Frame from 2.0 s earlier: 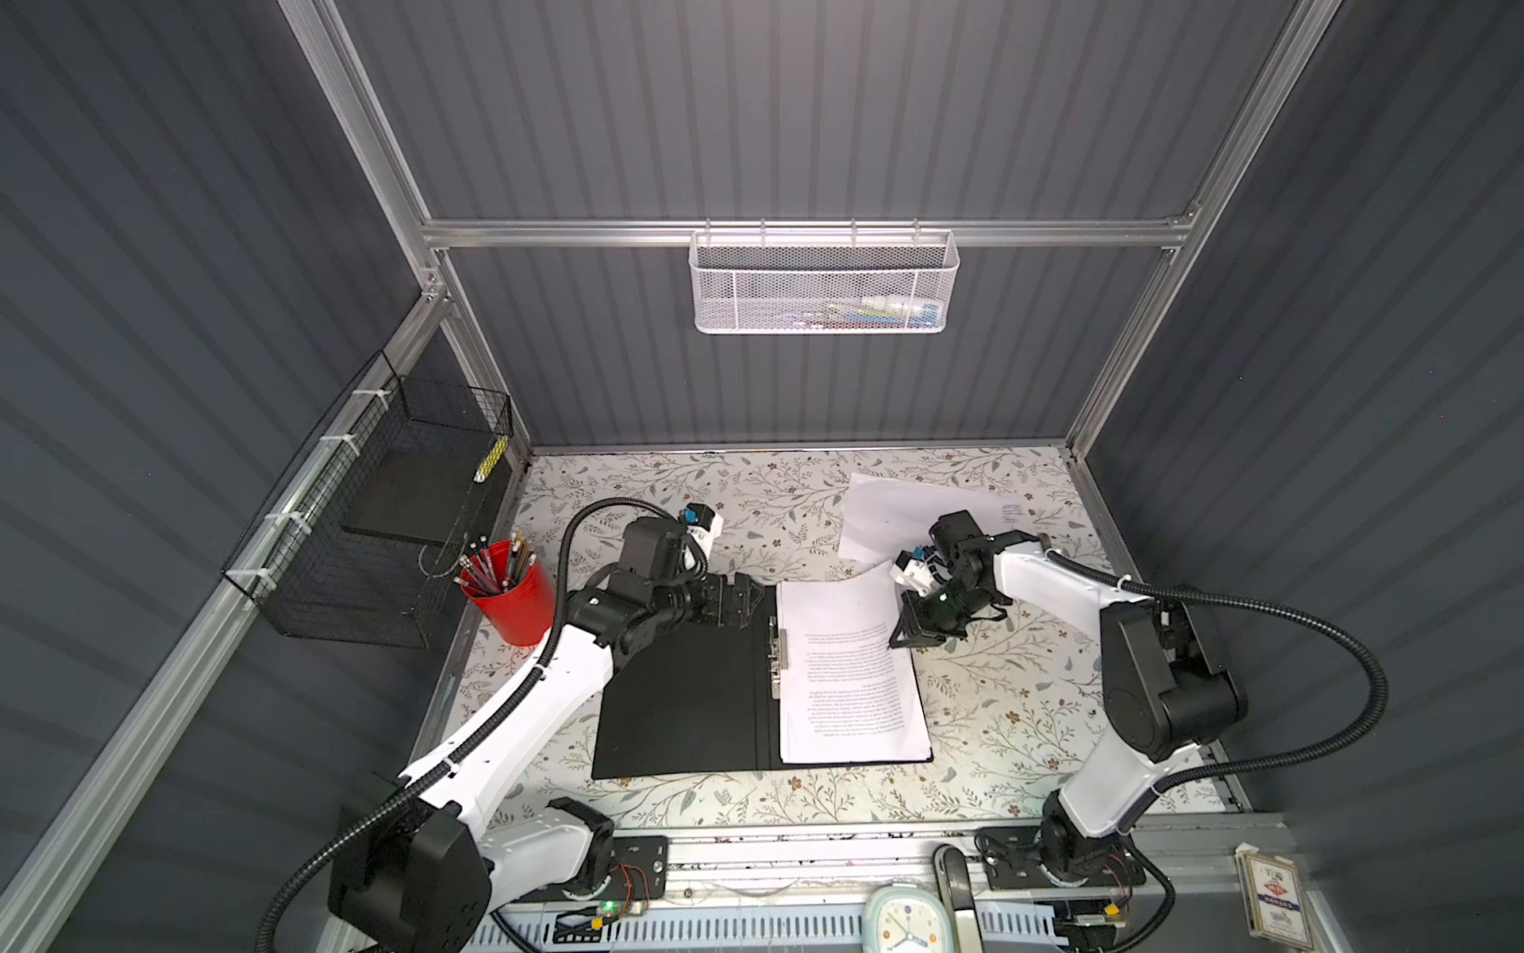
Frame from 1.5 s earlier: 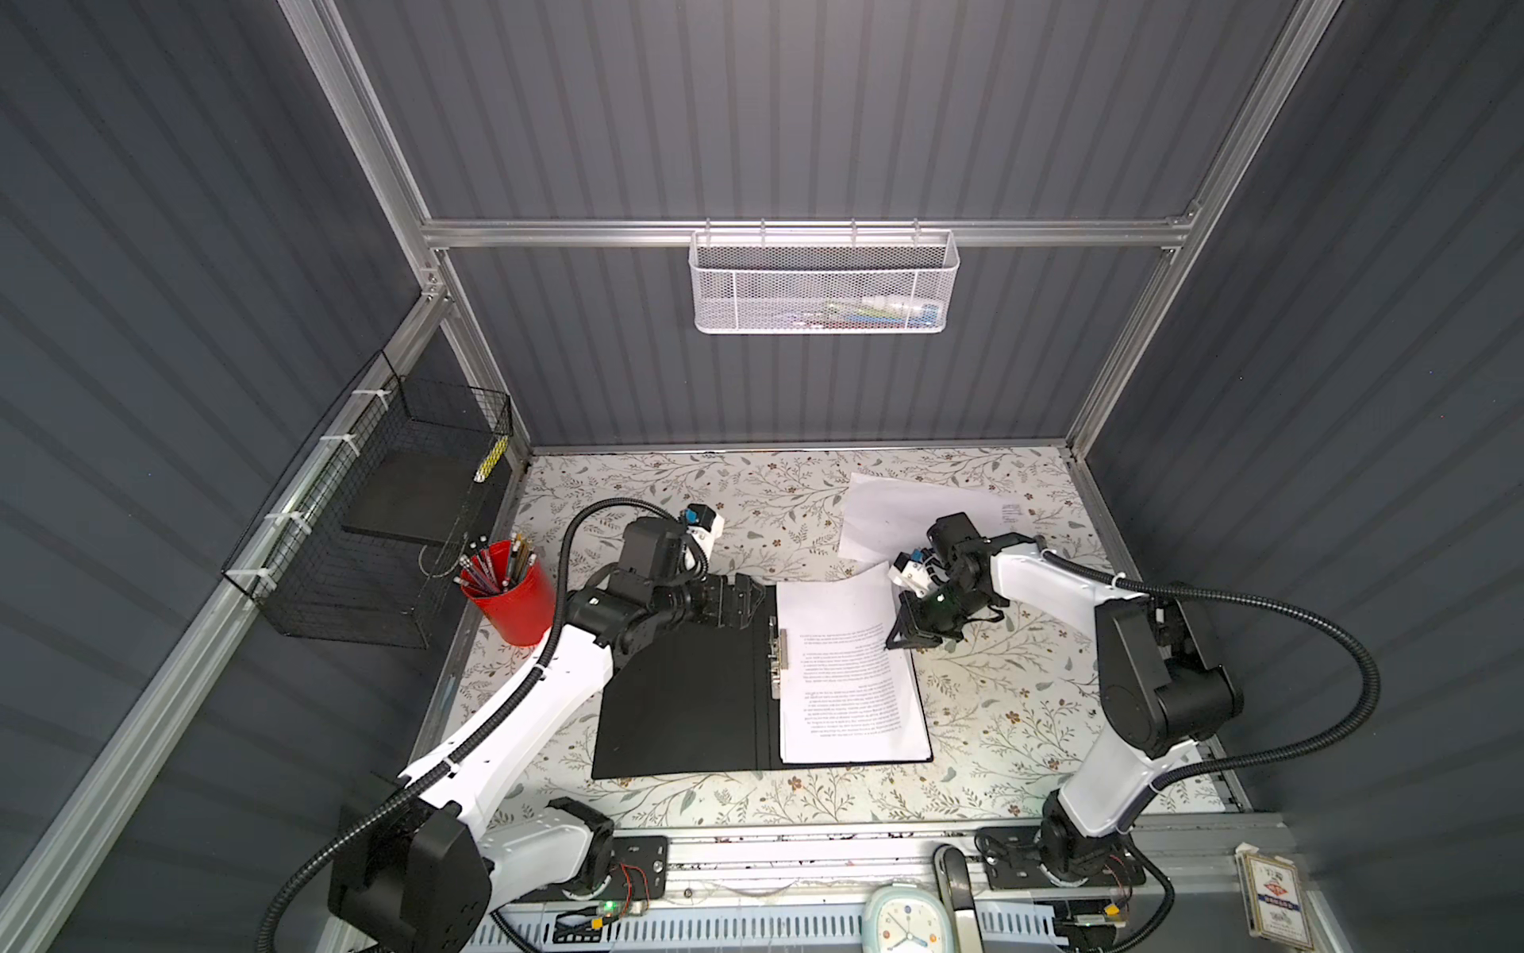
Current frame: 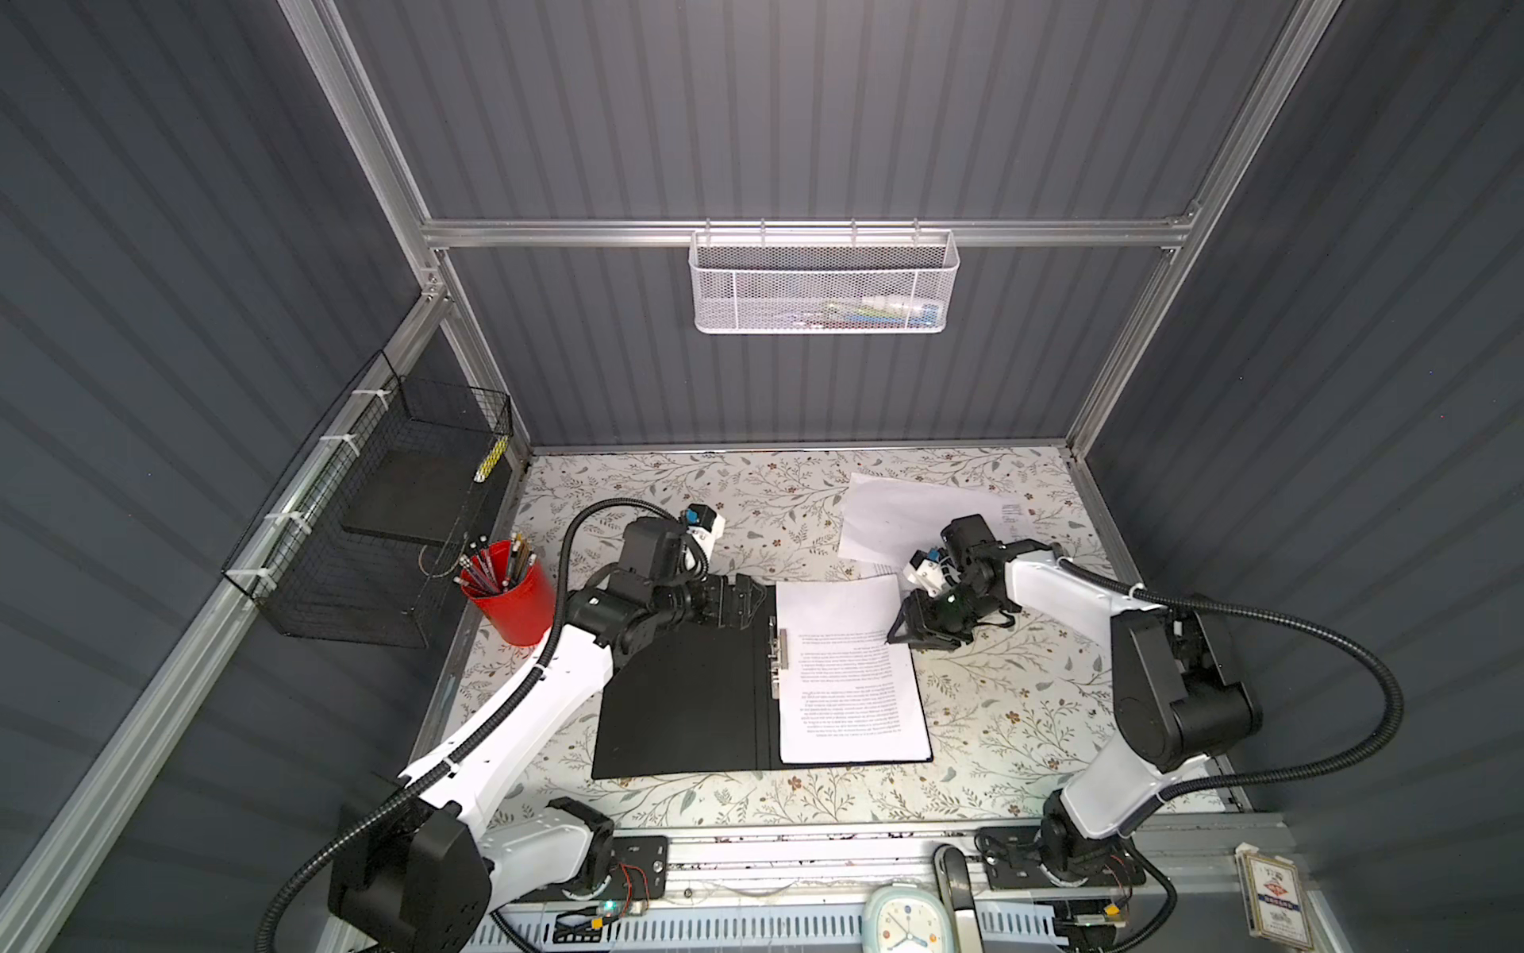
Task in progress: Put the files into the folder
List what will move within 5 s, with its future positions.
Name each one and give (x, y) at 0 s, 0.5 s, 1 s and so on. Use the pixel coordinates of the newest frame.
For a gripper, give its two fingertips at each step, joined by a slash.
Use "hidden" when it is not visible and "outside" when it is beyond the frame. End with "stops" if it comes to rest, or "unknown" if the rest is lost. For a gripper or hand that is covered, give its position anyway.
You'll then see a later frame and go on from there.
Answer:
robot's left gripper: (710, 582)/(764, 593) (707, 575)/(762, 581) (771, 554)/(821, 555) (837, 527)/(881, 526) (861, 536)/(902, 534) (867, 543)/(908, 543) (880, 564)/(921, 567) stops
robot's right gripper: (888, 639)/(908, 645) (917, 601)/(966, 613) (976, 560)/(1020, 593) (982, 549)/(1014, 587) (976, 543)/(1003, 581) (981, 554)/(1007, 594) (991, 549)/(1014, 588) (986, 532)/(1004, 568) (963, 534)/(977, 566) (939, 538)/(946, 563) (943, 546)/(945, 560)

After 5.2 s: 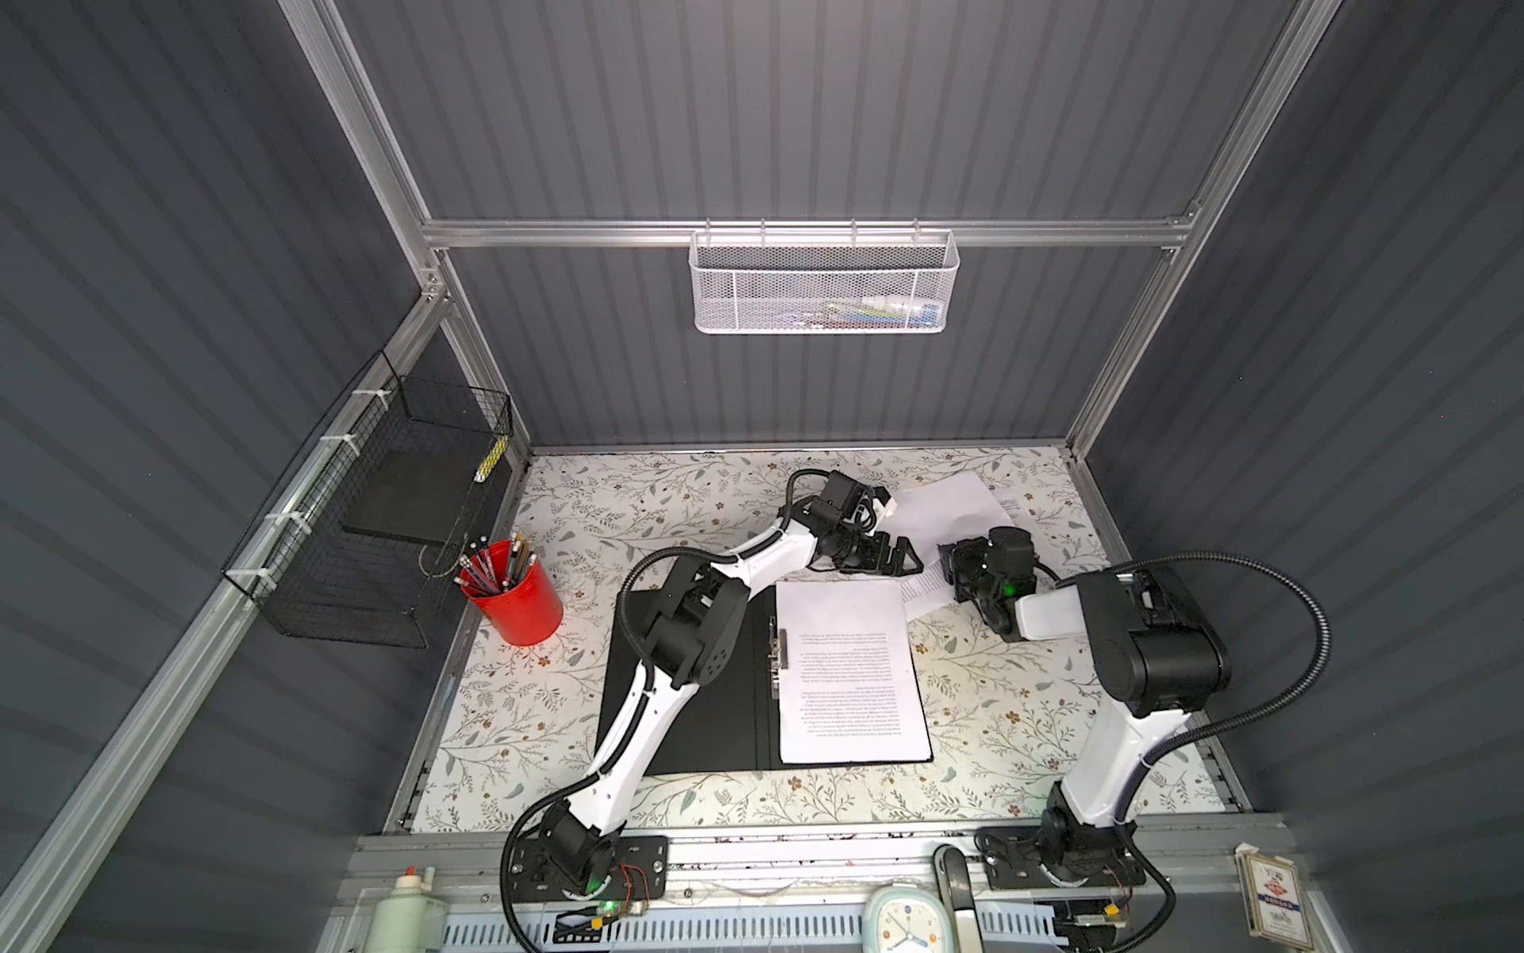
blank white sheet: (924, 529) (929, 503) (960, 457) (886, 547) (859, 612) (855, 665) stops
robot's left gripper: (883, 567)/(923, 568) (838, 506)/(877, 501) (788, 488)/(837, 497) (727, 542)/(782, 562) (719, 544)/(775, 566) (719, 548)/(775, 569) (723, 558)/(778, 579) (727, 570)/(780, 591) (736, 616)/(786, 634) stops
robot's right gripper: (940, 547)/(940, 549) (947, 501)/(947, 502) (959, 451)/(960, 452) (873, 534)/(874, 535) (906, 635)/(907, 635) (903, 639)/(905, 640) (895, 640)/(896, 640) (889, 644)/(890, 644) stops

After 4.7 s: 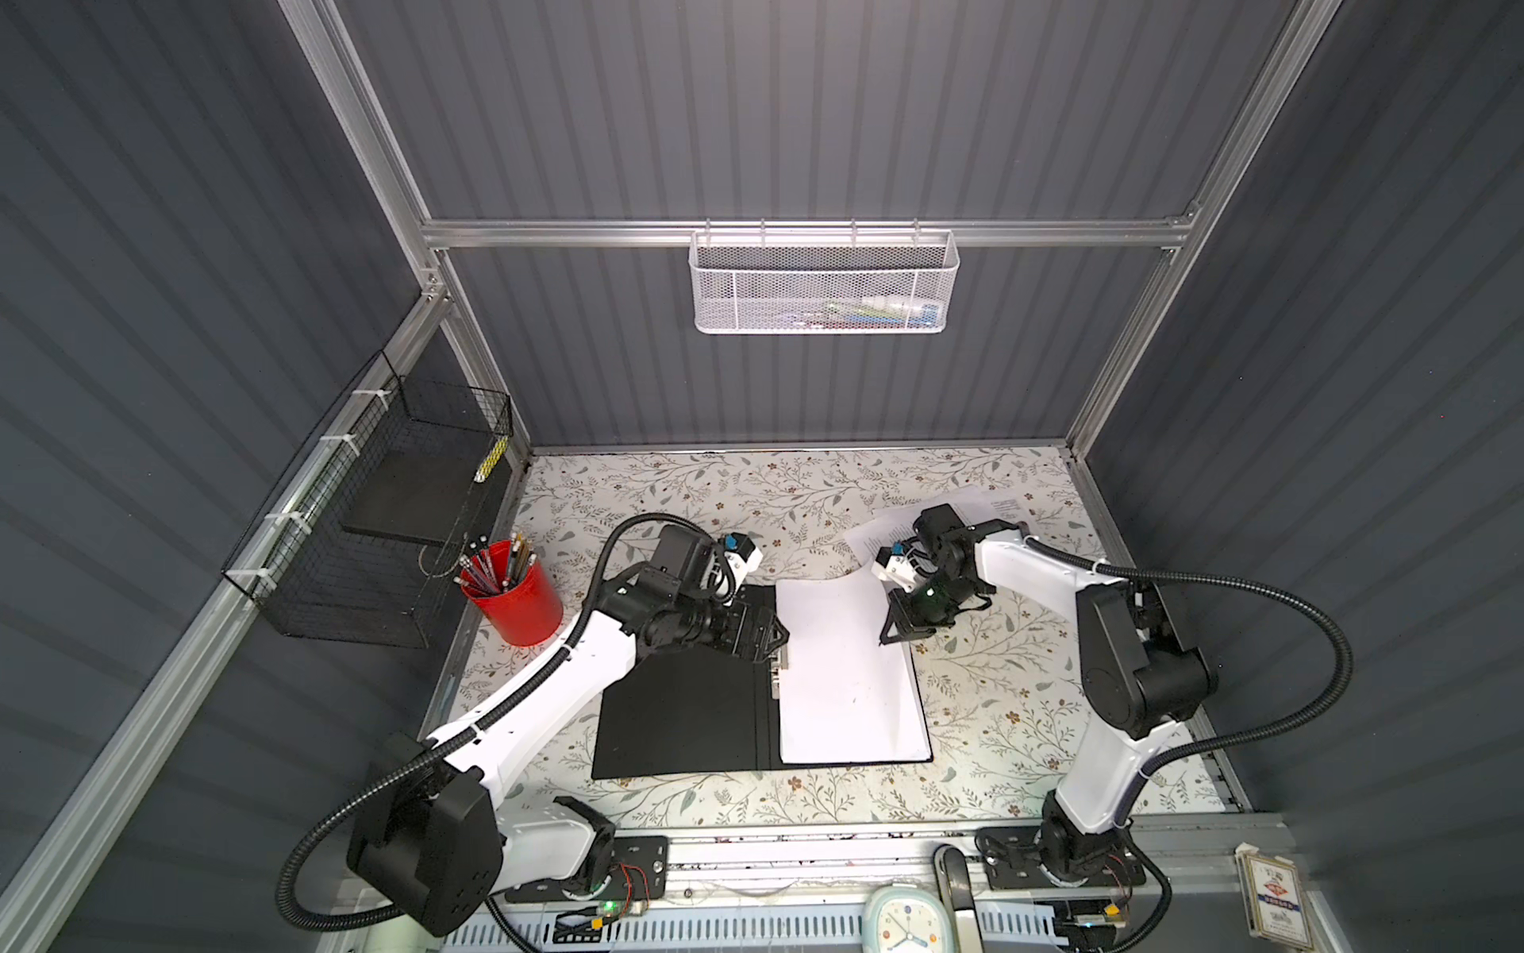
robot's left gripper: (738, 621)/(787, 638) (738, 621)/(787, 638) (738, 621)/(787, 638) (735, 616)/(786, 630) (804, 582)/(854, 592) (867, 560)/(913, 564) (883, 548)/(927, 550) stops
robot's right gripper: (882, 641)/(883, 641) (880, 641)/(884, 641) (879, 639)/(900, 639) (920, 591)/(969, 603) (991, 543)/(1037, 576) (1006, 528)/(1043, 566) (1010, 525)/(1039, 564) (1004, 519)/(1029, 559) (973, 520)/(992, 558) (948, 534)/(962, 564) (953, 559)/(955, 565)

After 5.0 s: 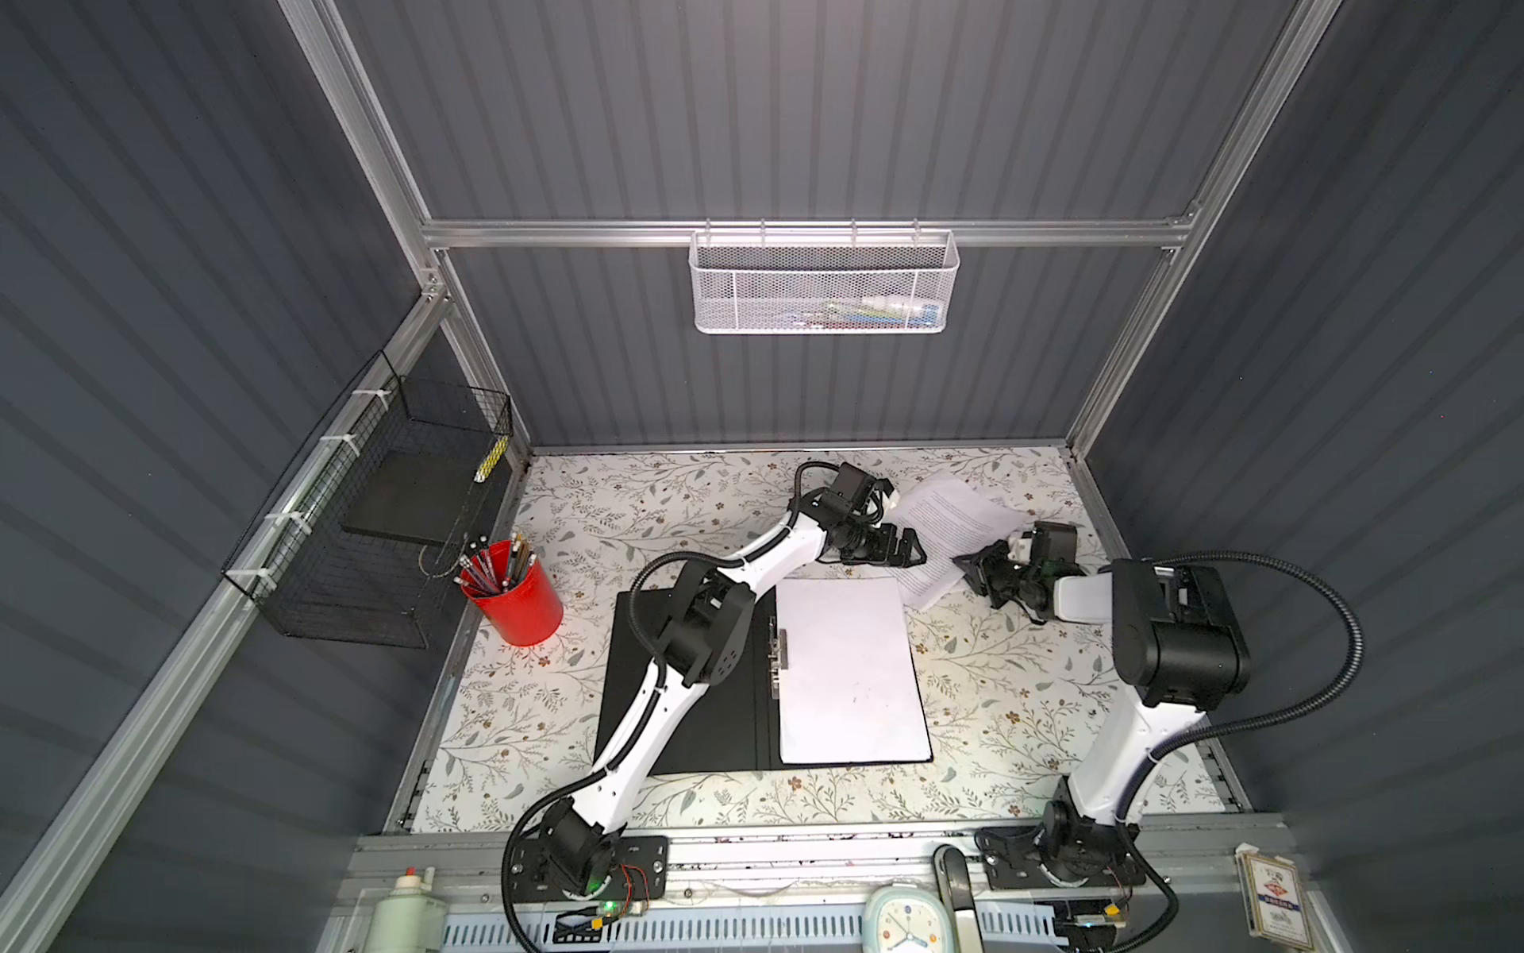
printed text sheet: (938, 538) (940, 527) (937, 525) (928, 539) (893, 563) (872, 579) (862, 660) (856, 660) stops
robot's left gripper: (883, 558)/(926, 559) (878, 547)/(919, 547) (873, 490)/(914, 510) (822, 523)/(865, 557) (744, 536)/(800, 572) (730, 548)/(786, 583) (728, 548)/(784, 584) (727, 580)/(781, 614) (724, 595)/(777, 629) stops
robot's right gripper: (953, 559)/(955, 565) (954, 540)/(954, 542) (968, 523)/(968, 524) (982, 512)/(983, 513) (895, 520)/(896, 520) (915, 587)/(916, 587) (914, 656)/(915, 657) (902, 658)/(903, 658) (895, 660)/(896, 660) stops

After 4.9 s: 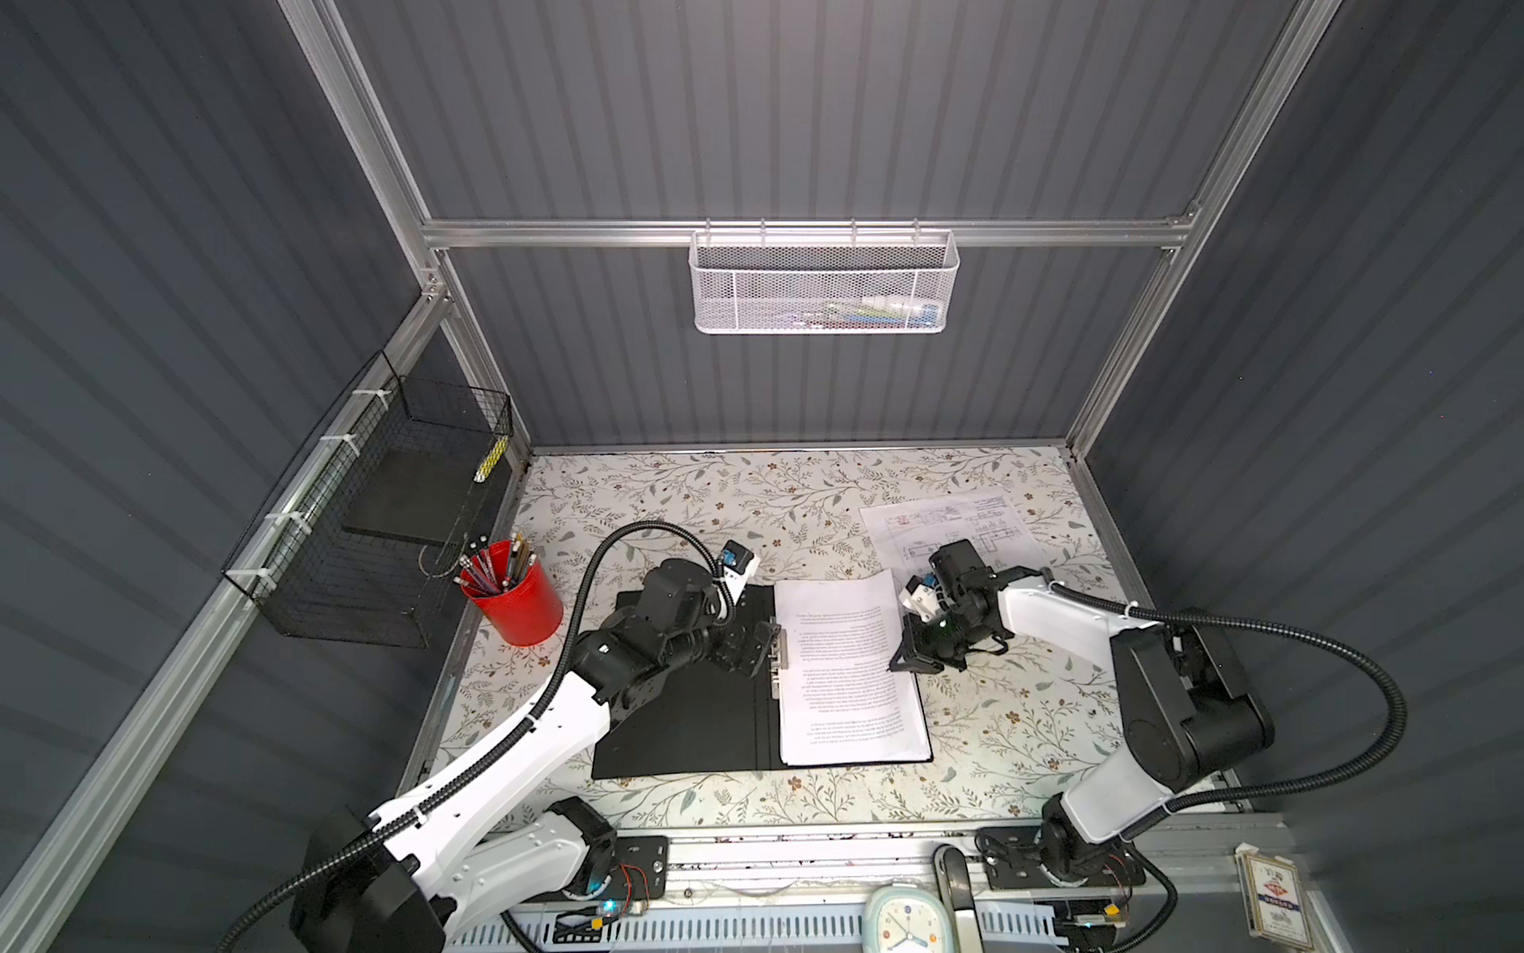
technical drawing sheet: (950, 546) (950, 546) (950, 546) (950, 546) (950, 546) (957, 546) (960, 546) (952, 542) (938, 538) (922, 534) (906, 530)
robot's left gripper: (724, 595)/(777, 629) (725, 595)/(777, 629) (726, 596)/(778, 630) (735, 589)/(788, 619) (822, 571)/(870, 589) (896, 552)/(940, 562) (911, 563)/(954, 570) (914, 570)/(955, 575) stops
robot's right gripper: (891, 668)/(892, 668) (888, 670)/(889, 671) (880, 666)/(900, 674) (927, 620)/(971, 639) (1005, 543)/(1047, 577) (1023, 533)/(1057, 573) (1019, 526)/(1045, 568) (1008, 520)/(1027, 562) (969, 523)/(985, 562) (942, 530)/(953, 564) (934, 524)/(941, 553)

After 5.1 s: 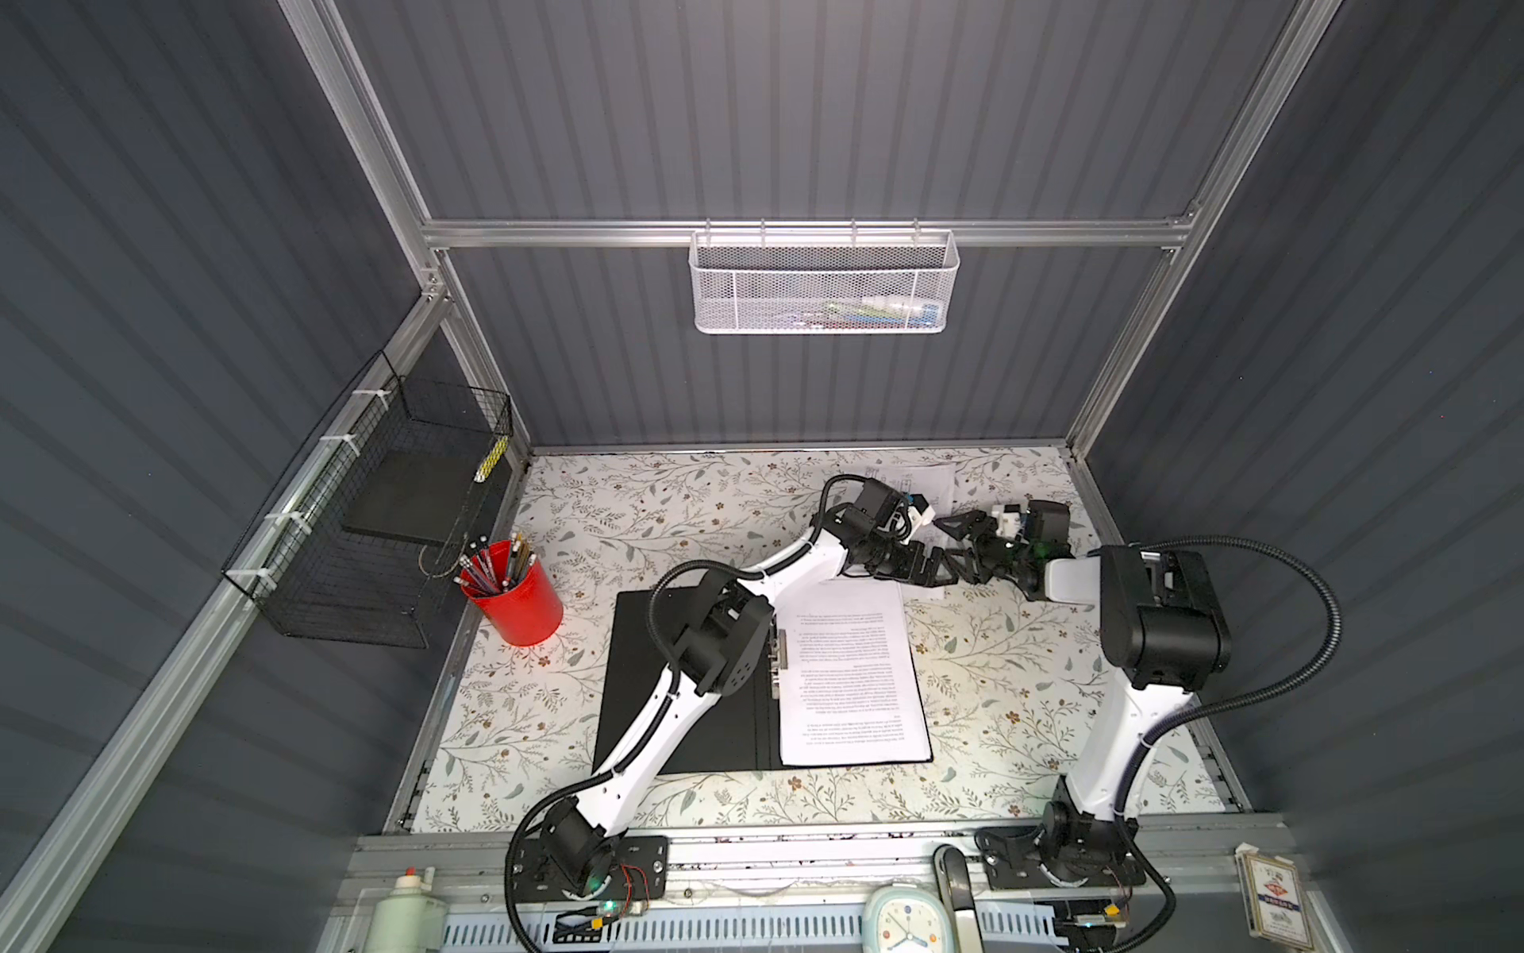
technical drawing sheet: (903, 529) (881, 529) (876, 546) (879, 547) (884, 548) (887, 547) (907, 525) (917, 502) (881, 539) (865, 601) (848, 662)
robot's left gripper: (918, 575)/(958, 581) (915, 574)/(954, 579) (876, 520)/(912, 515) (859, 536)/(894, 530) (860, 542)/(895, 541) (861, 543)/(895, 540) (855, 515)/(890, 511) (798, 497)/(844, 509) (721, 554)/(776, 578) (712, 588)/(766, 612) (712, 589)/(766, 614)
robot's right gripper: (934, 522)/(941, 551) (921, 516)/(927, 543) (924, 532)/(930, 560) (919, 540)/(927, 568) (913, 515)/(923, 543) (905, 536)/(909, 544) (923, 527)/(924, 528) (949, 483)/(950, 483) (894, 550)/(895, 551) (890, 650)/(891, 650) (886, 648)/(887, 649)

